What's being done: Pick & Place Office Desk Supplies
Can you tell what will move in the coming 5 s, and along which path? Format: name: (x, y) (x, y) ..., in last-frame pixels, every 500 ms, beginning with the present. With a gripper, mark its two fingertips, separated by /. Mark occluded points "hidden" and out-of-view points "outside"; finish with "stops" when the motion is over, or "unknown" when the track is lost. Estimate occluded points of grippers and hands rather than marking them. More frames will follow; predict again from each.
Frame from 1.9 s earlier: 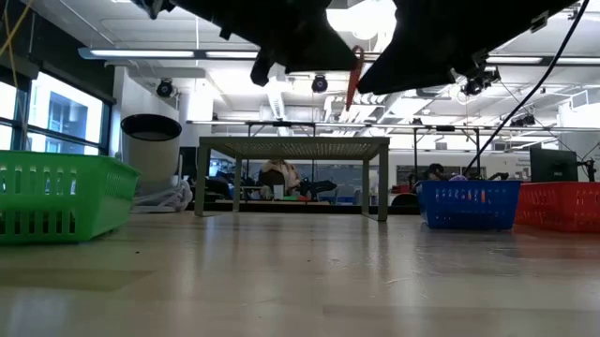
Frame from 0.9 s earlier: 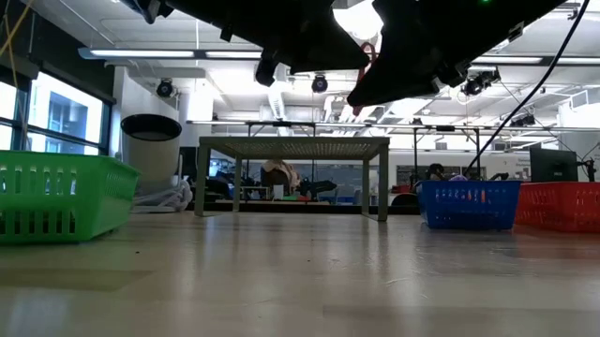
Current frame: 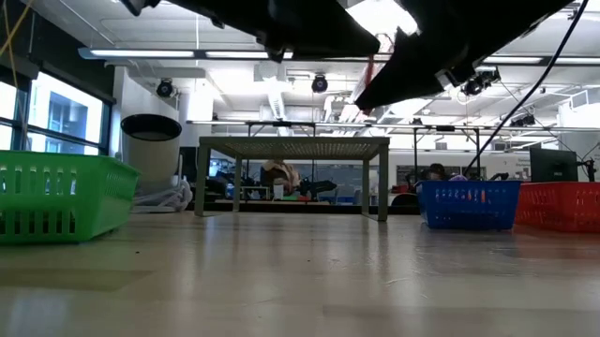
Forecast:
red-handled scissors: (372, 74) (415, 81) (532, 95) (551, 125) (563, 143) hidden hidden hidden hidden hidden hidden
robot's left gripper: (375, 37)/(378, 36) (367, 40)/(378, 31) (357, 73)/(363, 62) (351, 84)/(357, 73) (344, 84)/(348, 72) (344, 84)/(348, 73) (340, 83)/(343, 71) (328, 93)/(329, 80) (321, 85)/(313, 62) stops
robot's right gripper: (358, 106)/(358, 106) (395, 103)/(395, 103) (516, 109)/(516, 109) (544, 121)/(544, 121) (568, 169)/(568, 169) (552, 177)/(561, 171) (537, 158)/(536, 154) (580, 160)/(567, 159) outside/(591, 169) outside/(588, 187) (597, 206)/(585, 201)

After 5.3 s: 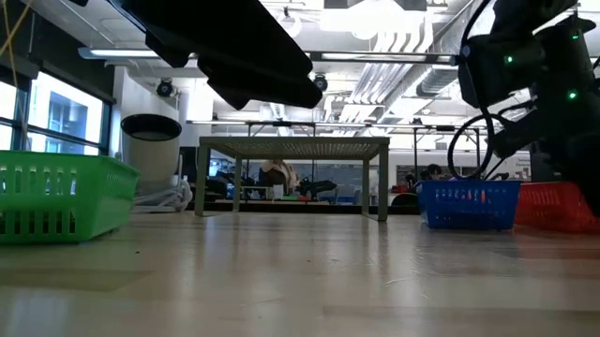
red plastic basket: (562, 206) (563, 182) (557, 142) (513, 84) (401, 89) (370, 113) (355, 116) (348, 119) stops
robot's left gripper: (318, 83)/(309, 58) (317, 83)/(308, 56) (310, 57)/(300, 20) (233, 6)/outside (179, 45)/(153, 9) (172, 57)/(147, 22) (162, 67)/(136, 36) (159, 70)/(135, 38) (152, 67)/(126, 33) (175, 65)/(156, 36) (216, 57)/(201, 39)
robot's right gripper: outside/(596, 211) outside (598, 144)/(598, 144) (518, 77)/(518, 77) (400, 85)/(400, 85) (365, 118)/(365, 118) (352, 120)/(352, 120) (345, 120)/(345, 120) (342, 116)/(341, 115) (338, 72)/(335, 68) outside

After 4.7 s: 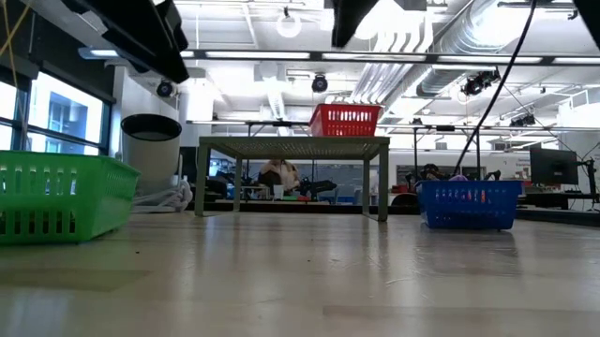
green plastic basket: (62, 197) (62, 197) (62, 197) (62, 197) (62, 197) (62, 197) (62, 196) (62, 194) (117, 136) (172, 79) (228, 22)
robot's left gripper: (187, 65)/(172, 39) (249, 31)/(239, 11) outside outside outside outside (2, 161)/outside outside outside outside outside
robot's right gripper: (344, 53)/(340, 51) outside outside outside outside outside outside outside outside outside outside

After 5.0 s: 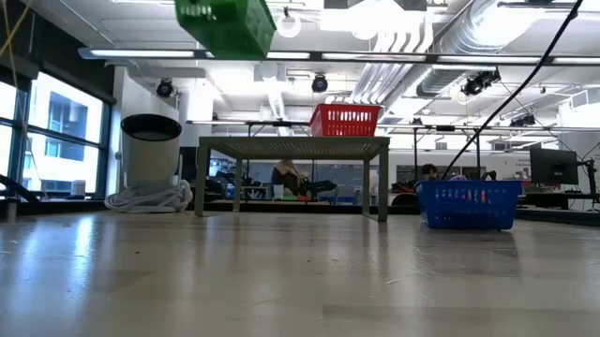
green plastic basket: (228, 22) (237, 67) (246, 113) (248, 121) stops
robot's left gripper: outside (230, 62)/(230, 61) (232, 99)/(232, 99) (233, 114)/(233, 114) (232, 115)/(231, 115) (234, 106)/(232, 108) (237, 60)/(235, 59) (181, 42)/(169, 27) (171, 96)/(159, 82) (176, 90)/(166, 80) (184, 85)/(175, 75)
robot's right gripper: outside outside outside outside outside outside outside/(403, 6) (526, 73)/(529, 72) (535, 127)/(529, 129) (500, 186)/(495, 183) (478, 187)/(474, 186)

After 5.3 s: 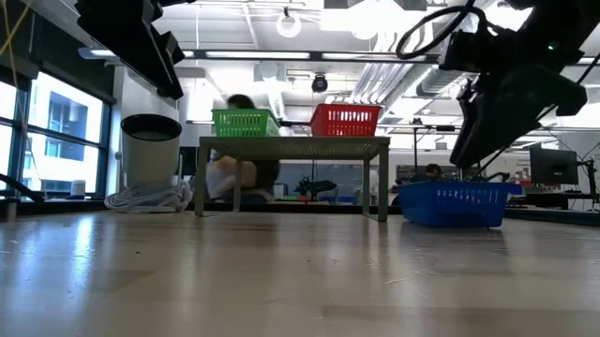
red plastic basket: (345, 121) (345, 121) (345, 121) (345, 121) (345, 121) (345, 121) (339, 121) (325, 121) (312, 120) (303, 120) (299, 120)
blue plastic basket: (454, 204) (454, 204) (456, 203) (453, 183) (444, 155) (431, 121) (407, 115) (386, 108) (375, 112) (366, 114) (362, 112)
robot's left gripper: (184, 85)/(174, 76) (184, 86)/(174, 77) (174, 100)/(163, 92) (162, 99)/(149, 90) (170, 100)/(157, 91) (169, 101)/(155, 92) (170, 100)/(156, 91) (170, 100)/(157, 91) (167, 99)/(153, 90) (156, 97)/(139, 86) (151, 95)/(132, 85)
robot's right gripper: (458, 168)/(453, 165) (483, 200)/(479, 197) (484, 212)/(481, 209) (477, 208)/(477, 208) (467, 150)/(467, 150) (445, 119)/(445, 119) (422, 125)/(422, 125) (400, 117)/(400, 117) (384, 115)/(384, 115) (371, 124)/(371, 124) (367, 122)/(367, 122)

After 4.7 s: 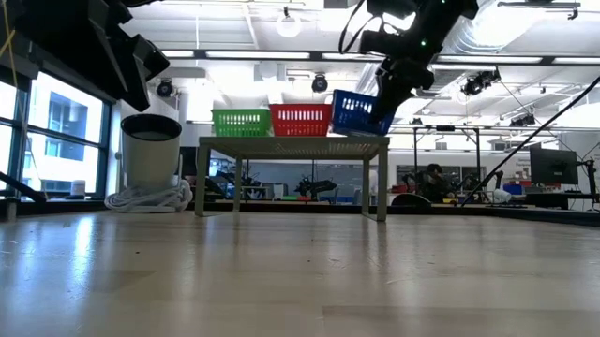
robot's left gripper: (151, 95)/(133, 84) (151, 95)/(132, 85) (151, 95)/(132, 85) (151, 95)/(132, 85) (150, 97)/(131, 87) (149, 99)/(130, 88) (156, 73)/(143, 65) (141, 13)/(138, 10) outside outside outside
robot's right gripper: (371, 124)/(371, 124) (367, 122)/(367, 122) (367, 122)/(367, 122) (360, 117)/(360, 116) (339, 97)/(338, 95) (343, 19)/(344, 20) outside outside outside (520, 40)/(519, 40) (518, 68)/(518, 68)

